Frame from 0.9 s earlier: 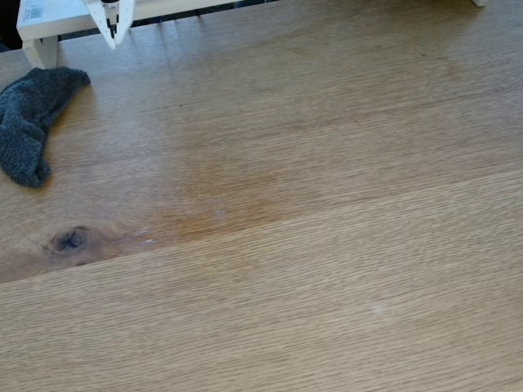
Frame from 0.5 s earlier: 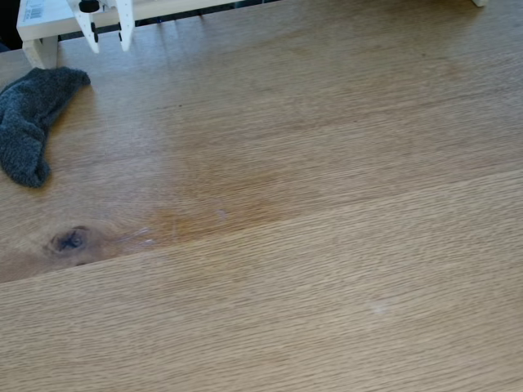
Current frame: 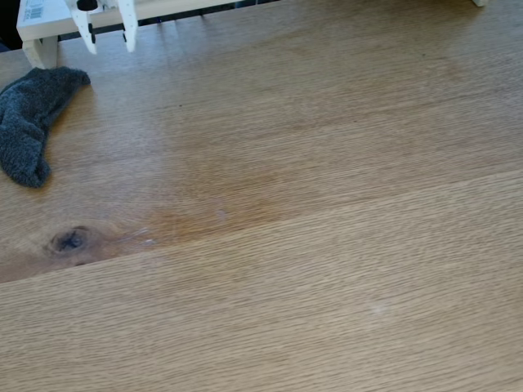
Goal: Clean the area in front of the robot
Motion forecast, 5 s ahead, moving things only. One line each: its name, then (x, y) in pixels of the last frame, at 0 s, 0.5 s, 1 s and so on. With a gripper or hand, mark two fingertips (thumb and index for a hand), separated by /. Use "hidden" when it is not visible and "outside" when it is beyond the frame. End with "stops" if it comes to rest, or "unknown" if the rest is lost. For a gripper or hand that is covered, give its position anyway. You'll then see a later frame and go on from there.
dark grey cloth: (35, 121) (35, 121) (35, 121) (31, 123) (53, 119) (189, 80) (197, 126) (204, 172) (138, 199) (121, 202) (277, 168)
white robot gripper: (94, 54)/(131, 51) (25, 66)/(100, 63) (5, 113)/(69, 118) (5, 120)/(34, 129) (32, 111)/(43, 113) (160, 76)/(188, 58) (168, 127)/(194, 113) (176, 177)/(199, 167) (109, 200)/(135, 194) (86, 192)/(117, 190) (251, 167)/(274, 155)
human hand: outside outside (325, 0)/(332, 2) (315, 0)/(321, 12) outside outside outside (521, 33)/(521, 62) (521, 16)/(521, 46) outside outside

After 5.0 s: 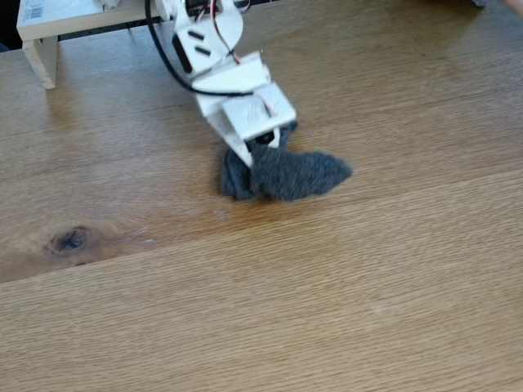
dark grey cloth: (277, 168) (229, 207) (157, 227) (134, 228) (138, 241) (145, 258) (136, 266) (147, 230) (40, 146) (21, 123) (24, 122)
white robot gripper: (251, 167)/(274, 155) (200, 214)/(225, 205) (126, 235)/(150, 229) (102, 223)/(131, 218) (107, 237)/(135, 231) (117, 261)/(142, 252) (110, 274)/(133, 265) (121, 232)/(145, 222) (25, 133)/(30, 131) (0, 114)/(8, 116) (0, 51)/(0, 44)
human hand: outside (521, 47)/(521, 88) (499, 49)/(496, 88) outside outside outside (520, 34)/(508, 64) outside outside outside outside

